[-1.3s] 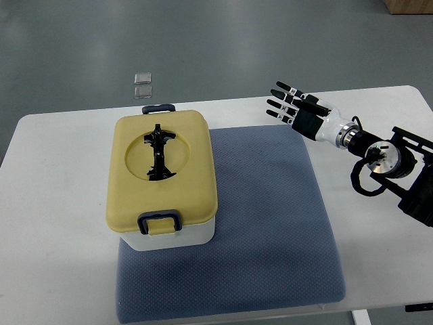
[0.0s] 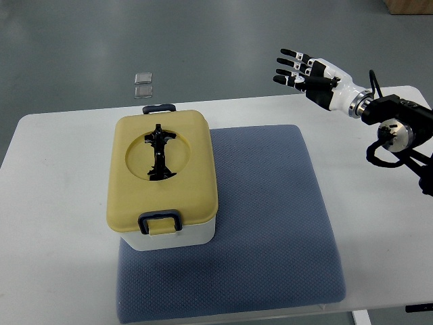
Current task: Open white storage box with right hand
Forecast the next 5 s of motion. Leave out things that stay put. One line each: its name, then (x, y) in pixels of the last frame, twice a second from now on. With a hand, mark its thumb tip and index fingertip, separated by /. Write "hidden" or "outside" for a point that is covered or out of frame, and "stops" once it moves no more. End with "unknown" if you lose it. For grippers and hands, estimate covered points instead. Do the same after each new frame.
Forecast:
yellow box lid with black handle: (162, 169) (162, 169) (162, 169) (162, 169) (162, 169) (162, 169) (163, 169) (159, 156) (189, 99) (298, 92) (311, 142)
white and black robot hand: (288, 81)/(281, 51) (249, 58)/(244, 1) (210, 89)/(154, 33) (193, 130)/(129, 104) (183, 154)/(114, 145) (181, 153)/(119, 145) (175, 151)/(137, 151) (168, 128)/(150, 132) (210, 57)/(190, 57) (304, 60)/(286, 61) (318, 119)/(302, 121)

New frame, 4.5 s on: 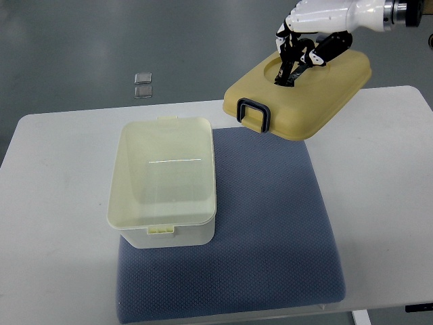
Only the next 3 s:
yellow box lid with black handle: (298, 92) (311, 142) (291, 166) (289, 175) stops
white and black robot hand: (304, 60)/(286, 61) (318, 119)/(302, 121) (300, 146)/(260, 124) (290, 149)/(248, 108) (270, 111)/(254, 57) (276, 98)/(264, 63) (284, 97)/(264, 75)

